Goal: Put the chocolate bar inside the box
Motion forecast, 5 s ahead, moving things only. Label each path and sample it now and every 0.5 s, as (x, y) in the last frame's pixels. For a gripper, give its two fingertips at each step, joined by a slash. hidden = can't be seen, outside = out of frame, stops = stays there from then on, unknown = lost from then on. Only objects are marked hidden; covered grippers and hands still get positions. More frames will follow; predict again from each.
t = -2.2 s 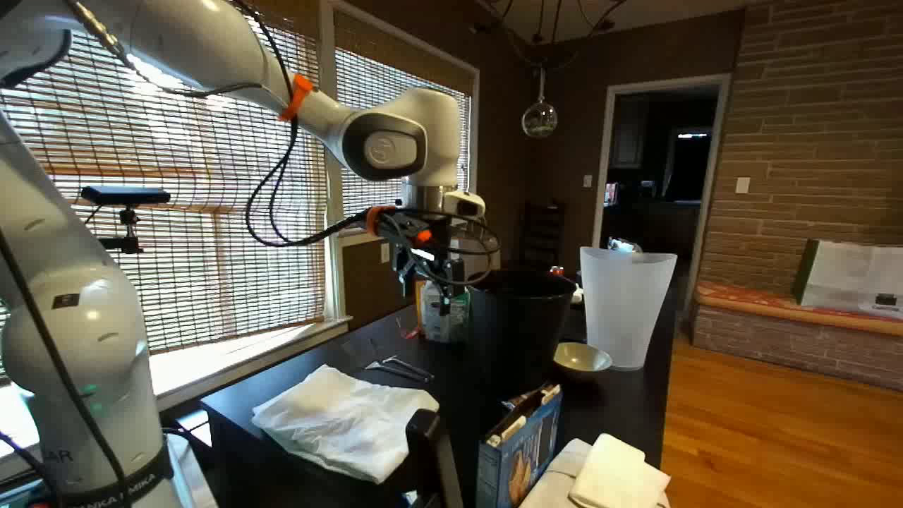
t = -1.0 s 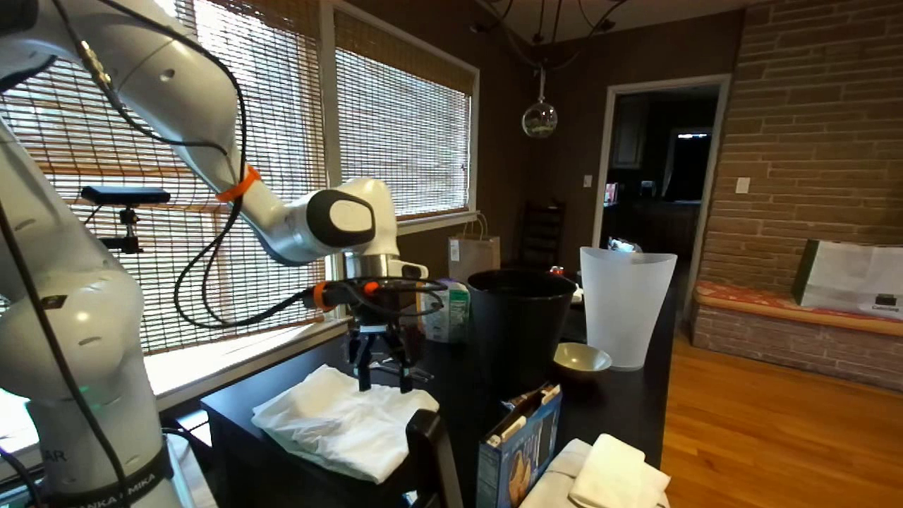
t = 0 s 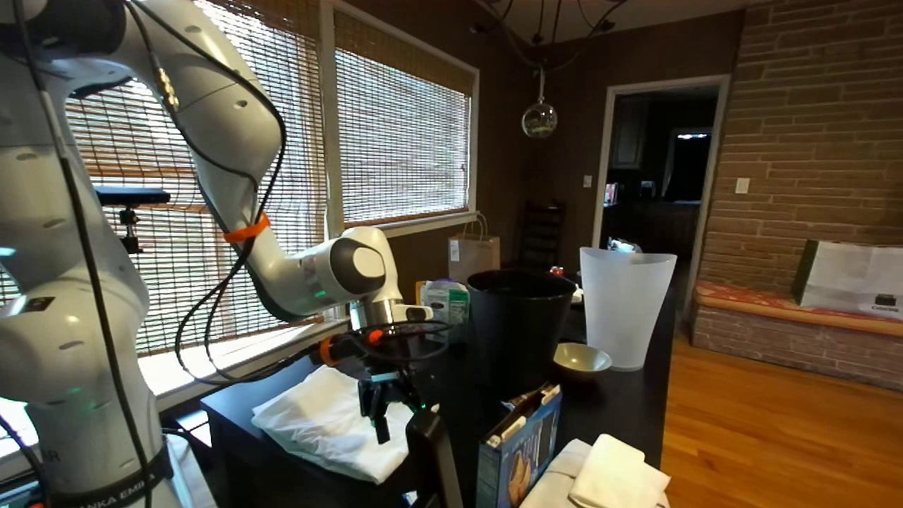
blue and silver wrapped chocolate bar: (426, 494) (426, 494) (426, 494) (426, 494) (426, 494) hidden hidden hidden hidden (442, 435) (451, 415)
gripper: (427, 437)/(389, 440) (405, 466)/(375, 459) (409, 480)/(384, 464) (419, 492)/(397, 473) (422, 506)/(406, 490) outside/(412, 497) (431, 506)/(427, 502) (429, 498)/(429, 498) (435, 465)/(435, 465) (449, 417)/(449, 417) (454, 404)/(454, 404)

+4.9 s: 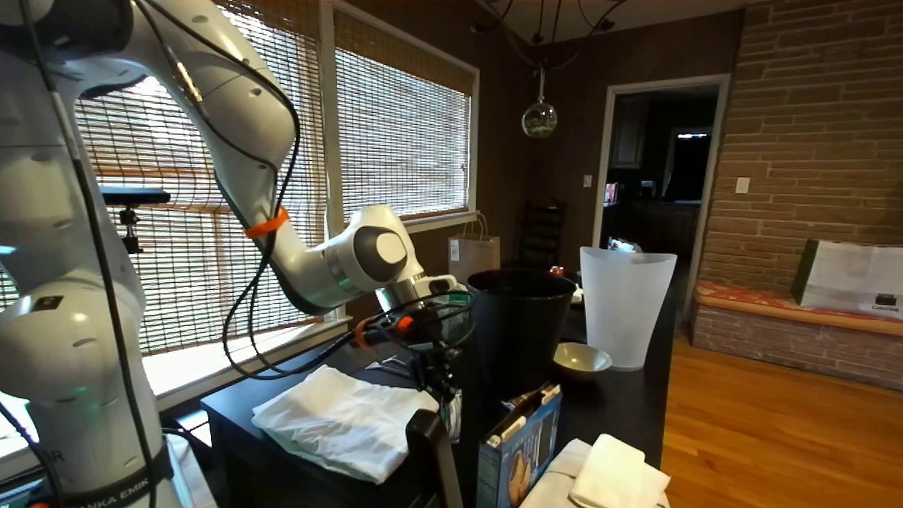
blue and silver wrapped chocolate bar: (450, 416) (454, 411) (474, 382) (501, 358) (510, 366) (512, 376) (526, 409) (546, 454) (563, 492) stops
blue cardboard snack box: (519, 454) (519, 454) (519, 454) (519, 454) (519, 454) (519, 454) (529, 462) (543, 474) (556, 484) stops
gripper: (454, 403)/(454, 403) (458, 399)/(458, 399) (476, 368)/(476, 368) (506, 342)/(506, 342) (515, 350)/(515, 350) (517, 361)/(517, 361) (516, 370)/(516, 370) (527, 374)/(510, 375) (539, 366)/(500, 368) (546, 362)/(502, 365) (562, 386)/(519, 379)

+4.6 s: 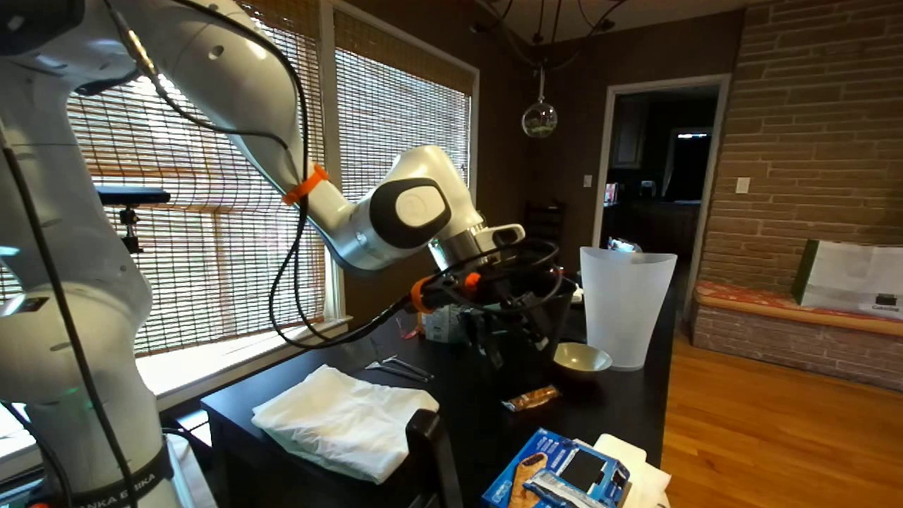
gripper: (545, 363)/(502, 366) (567, 394)/(523, 385) (608, 444)/(560, 422) (628, 481)/(589, 441) (649, 498)/(609, 453) outside/(606, 467) outside/(611, 481) outside outside outside outside

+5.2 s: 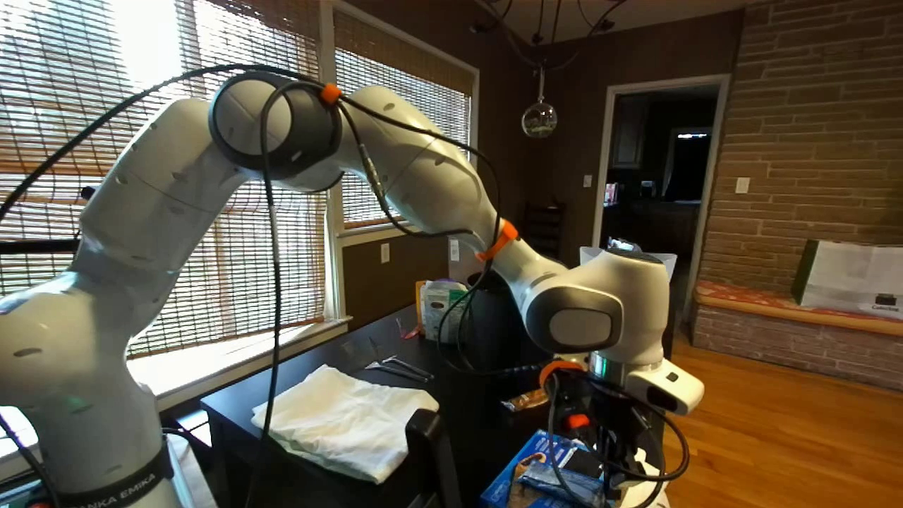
blue and silver wrapped chocolate bar: (560, 484) (533, 465) (503, 447) (460, 442) (447, 470) (439, 488) stops
gripper: (613, 499)/(613, 499) (586, 450)/(586, 449) (523, 441)/(523, 440) (473, 434)/(471, 430) (503, 437)/(491, 414) (571, 446)/(544, 406) (613, 480)/(575, 433) (614, 487)/(576, 440) (610, 490)/(567, 441) (614, 502)/(568, 454) outside/(572, 464)

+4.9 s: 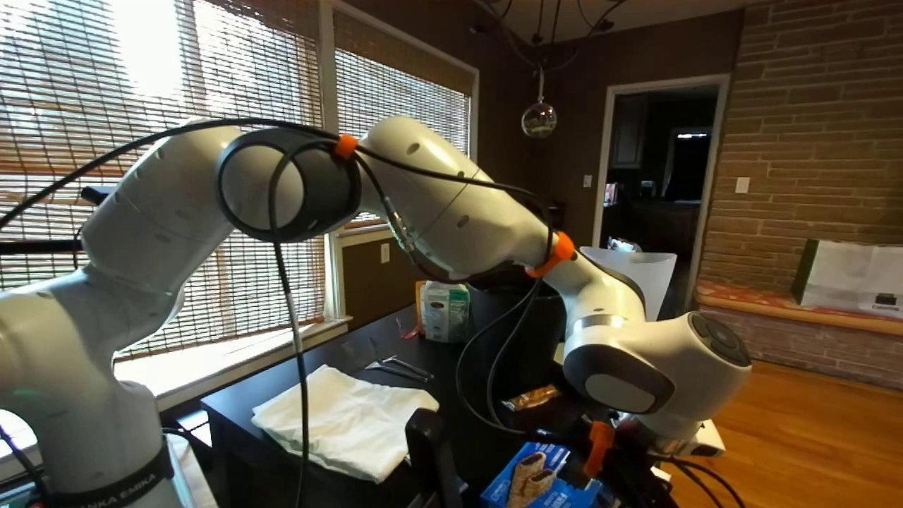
blue cardboard snack box: (555, 485) (553, 485) (550, 484) (549, 483) (548, 481) (547, 478) (545, 473) (537, 469) (523, 466) (526, 463) (530, 459)
gripper: outside/(571, 464) (622, 504)/(575, 458) outside/(575, 469) outside/(574, 481) (595, 485)/(594, 484) (597, 467)/(596, 467) (588, 443)/(588, 442) (573, 432)/(573, 432) (561, 434)/(561, 434) (554, 420)/(554, 419) (545, 408)/(545, 408)

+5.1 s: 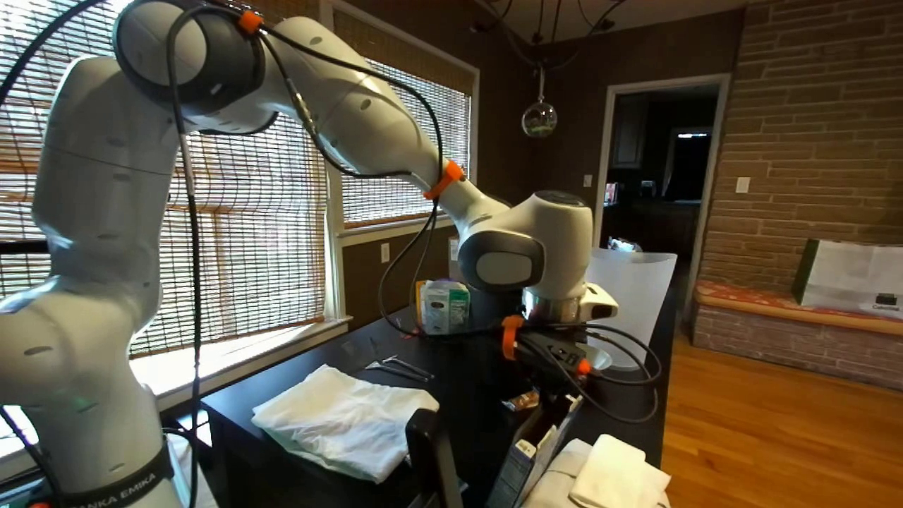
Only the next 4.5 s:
gripper: (545, 408)/(545, 407) (544, 407)/(544, 407) (546, 410)/(533, 403) (551, 414)/(517, 393) (537, 413)/(498, 386) (528, 412)/(489, 384) (519, 410)/(486, 386) (524, 408)/(486, 383) (528, 403)/(488, 377) (552, 363)/(510, 342)

